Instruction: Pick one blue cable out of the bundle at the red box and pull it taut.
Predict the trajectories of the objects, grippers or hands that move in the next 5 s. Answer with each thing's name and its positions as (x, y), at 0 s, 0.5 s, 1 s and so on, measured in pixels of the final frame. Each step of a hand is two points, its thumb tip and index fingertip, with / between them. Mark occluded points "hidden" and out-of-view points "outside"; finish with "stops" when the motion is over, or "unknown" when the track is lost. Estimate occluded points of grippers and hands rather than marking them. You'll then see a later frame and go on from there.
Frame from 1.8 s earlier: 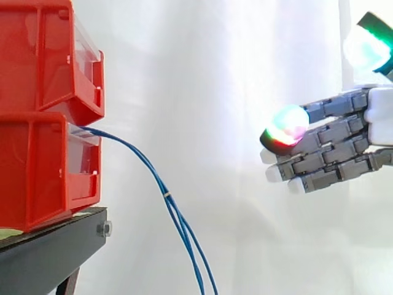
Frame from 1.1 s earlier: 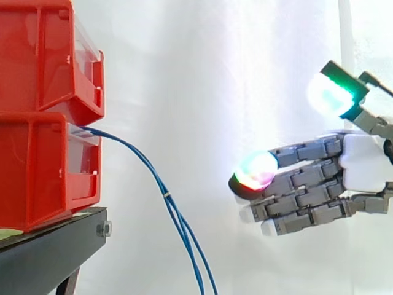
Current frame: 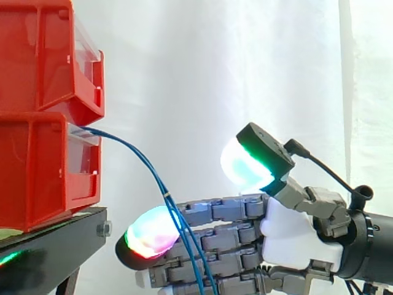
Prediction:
blue cable: (166, 192) (168, 192) (176, 188) (183, 184) (185, 179) (198, 173) (208, 164) (206, 165) (200, 164) (192, 179) (187, 186)
blue cable: (168, 194) (171, 193) (179, 189) (187, 185) (188, 180) (203, 176) (216, 167) (215, 169) (208, 170) (201, 191) (201, 195)
blue cable: (164, 193) (167, 193) (176, 189) (185, 185) (185, 180) (198, 174) (208, 165) (207, 166) (204, 168) (195, 183) (196, 188)
five-fingered robot hand: (227, 159)/(136, 226) (224, 164)/(139, 221) (217, 171)/(152, 207) (208, 181)/(164, 194) (204, 186)/(166, 188) (212, 154)/(174, 171) (205, 127)/(181, 155) (198, 143)/(181, 156) (200, 149)/(183, 159) (201, 177)/(185, 186) (204, 186)/(177, 192)

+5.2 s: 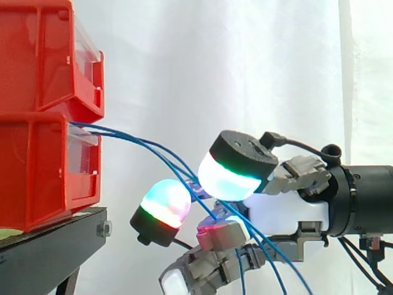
blue cable: (187, 183) (187, 181) (201, 160) (230, 155) (238, 148) (237, 143) (230, 139) (230, 139) (232, 139) stops
blue cable: (204, 189) (204, 185) (228, 173) (255, 157) (259, 154) (204, 171) (108, 196) (101, 199) (100, 199) (105, 199) (93, 200)
blue cable: (200, 184) (200, 183) (222, 170) (250, 157) (254, 152) (248, 146) (245, 147) (244, 151) (245, 148) (247, 147) (247, 145)
five-fingered robot hand: (206, 181)/(172, 184) (193, 173)/(173, 181) (211, 155)/(186, 158) (224, 131)/(212, 151) (231, 130)/(217, 143) (237, 108)/(212, 136) (229, 121)/(211, 134) (243, 141)/(211, 134) (226, 126)/(213, 133) (226, 127)/(214, 133) (227, 98)/(212, 131)

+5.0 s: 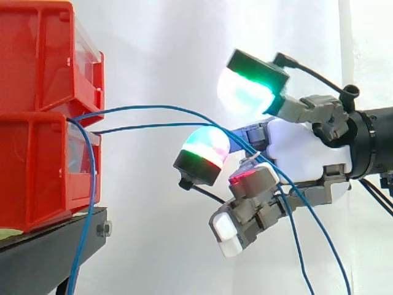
blue cable: (93, 200) (101, 199) (90, 200) (86, 200) (86, 200) (84, 200) (84, 200) (84, 200) (85, 200) (87, 200) (88, 200)
blue cable: (247, 145) (251, 147) (251, 138) (248, 139) (254, 150) (246, 141) (239, 139) (233, 137) (204, 146) (143, 174) (95, 195)
five-fingered robot hand: (227, 98)/(212, 131) (224, 124)/(216, 134) (244, 121)/(214, 129) (220, 109)/(214, 129) (226, 120)/(215, 133) (220, 105)/(215, 132) (223, 114)/(216, 133) (226, 122)/(217, 134) (227, 125)/(216, 134) (225, 121)/(213, 135) (224, 119)/(212, 136)

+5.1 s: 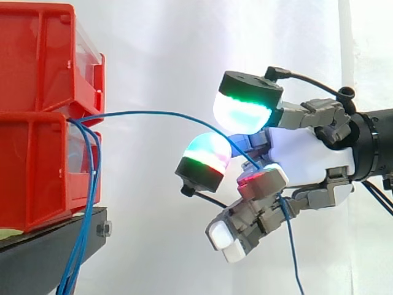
blue cable: (230, 141) (233, 142) (232, 141) (231, 139) (233, 143) (237, 150) (235, 150) (240, 147) (245, 142) (245, 145) (248, 144)
five-fingered robot hand: (224, 121)/(214, 137) (222, 125)/(216, 136) (225, 127)/(217, 138) (222, 126)/(217, 138) (225, 131)/(221, 143) (231, 139)/(229, 152) (234, 140)/(231, 155) (235, 139)/(231, 149) (236, 134)/(233, 143) (240, 134)/(235, 147) (236, 129)/(235, 145)

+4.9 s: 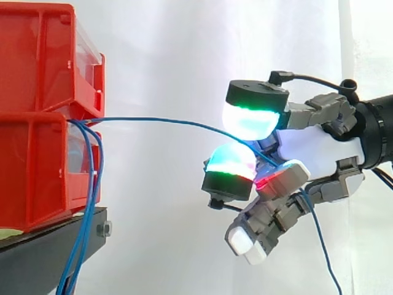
blue cable: (247, 145) (249, 138) (250, 145) (252, 156) (250, 161) (249, 157) (250, 156) (249, 155) (252, 157) (251, 157) (244, 167)
five-fingered robot hand: (235, 130)/(235, 147) (240, 127)/(237, 138) (253, 141)/(248, 149) (267, 159)/(262, 164) (271, 167)/(263, 171) (264, 160)/(256, 167) (260, 155)/(255, 166) (263, 157)/(255, 165) (252, 143)/(253, 164) (254, 151)/(252, 162) (258, 168)/(256, 174)

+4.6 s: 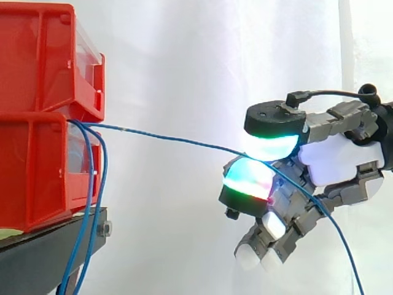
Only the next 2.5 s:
blue cable: (251, 157) (243, 170) (235, 182) (230, 190) (233, 179) (233, 179)
five-fingered robot hand: (255, 154)/(252, 161) (259, 171)/(257, 177) (264, 189)/(262, 194) (265, 199)/(263, 204) (258, 185)/(254, 190) (258, 185)/(254, 190)

